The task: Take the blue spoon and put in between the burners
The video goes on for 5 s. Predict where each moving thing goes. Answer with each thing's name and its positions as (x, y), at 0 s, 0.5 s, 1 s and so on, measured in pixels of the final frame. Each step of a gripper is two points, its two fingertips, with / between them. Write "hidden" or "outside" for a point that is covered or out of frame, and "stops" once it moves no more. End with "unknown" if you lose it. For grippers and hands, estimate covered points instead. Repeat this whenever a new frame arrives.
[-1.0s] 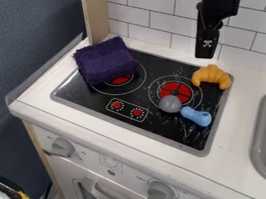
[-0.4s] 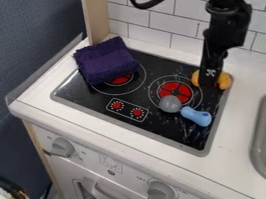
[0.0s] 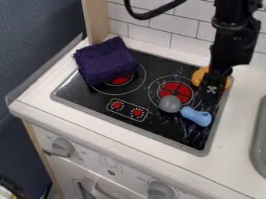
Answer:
blue spoon with gray bowl: (185, 111) (185, 111) (185, 110) (177, 103) (164, 92) (160, 85) (155, 78) (152, 72) stops
black robot gripper: (209, 102)/(212, 85) (197, 123)/(205, 104) (190, 129)/(198, 114) (187, 117)/(190, 106) (179, 103)/(178, 91) (175, 91)/(170, 82) (170, 80)/(163, 72) (167, 72)/(157, 64) (171, 75)/(154, 62) (175, 64)/(157, 47) (177, 56)/(158, 39)

